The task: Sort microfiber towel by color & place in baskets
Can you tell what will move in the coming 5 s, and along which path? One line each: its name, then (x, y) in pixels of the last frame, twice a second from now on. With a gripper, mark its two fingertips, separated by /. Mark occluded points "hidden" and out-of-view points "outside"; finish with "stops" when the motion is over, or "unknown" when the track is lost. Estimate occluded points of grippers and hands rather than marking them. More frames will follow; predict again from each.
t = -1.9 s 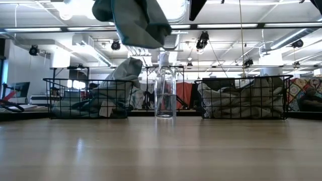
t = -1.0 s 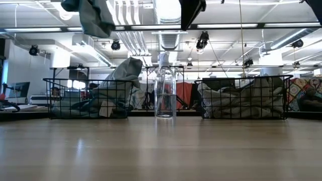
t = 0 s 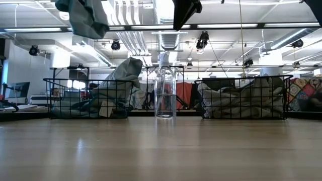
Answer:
teal microfiber towel: (85, 9) (88, 17) (91, 24) (91, 43) (92, 54) (84, 56) (91, 62) (95, 67) (90, 85) (87, 94) (87, 94)
pale gray-green towel: (120, 83) (120, 83) (120, 83) (120, 83) (120, 83) (120, 83) (121, 84) (121, 87) (120, 91) stops
robot's left gripper: outside outside outside (89, 9)/(89, 9) (89, 20)/(89, 20) (82, 28)/(82, 28) (92, 31)/(92, 31) (98, 38)/(99, 38) (94, 43)/(98, 41) (100, 27)/(102, 22) outside
robot's right gripper: (177, 28)/(178, 29) (177, 28)/(178, 29) (175, 28)/(177, 29) (175, 28)/(177, 29) (175, 28)/(176, 29) (175, 28)/(176, 29) (175, 28)/(176, 29) (175, 28)/(176, 29) (177, 34)/(179, 35) (178, 36)/(180, 36) (185, 34)/(186, 35)

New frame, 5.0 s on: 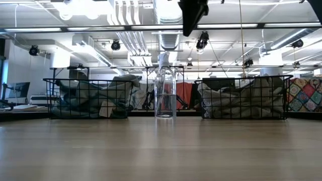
robot's right gripper: (185, 34)/(186, 35) (197, 23)/(197, 24) outside outside outside outside outside outside outside outside outside

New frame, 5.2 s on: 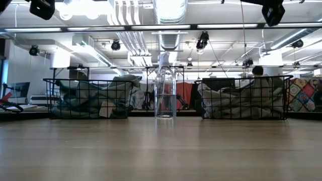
robot's left gripper: outside outside outside outside outside outside outside (30, 11)/(12, 4) (33, 19)/(14, 15) (40, 18)/(22, 13) (40, 22)/(23, 18)
robot's right gripper: outside outside outside outside outside outside outside (308, 11)/(299, 17) (307, 14)/(299, 19) (307, 14)/(299, 19) (295, 27)/(289, 32)

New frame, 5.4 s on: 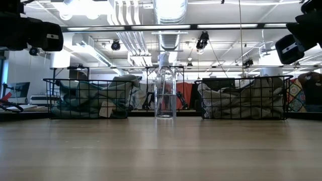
robot's right gripper: (294, 30)/(288, 34) (297, 38)/(290, 42) stops

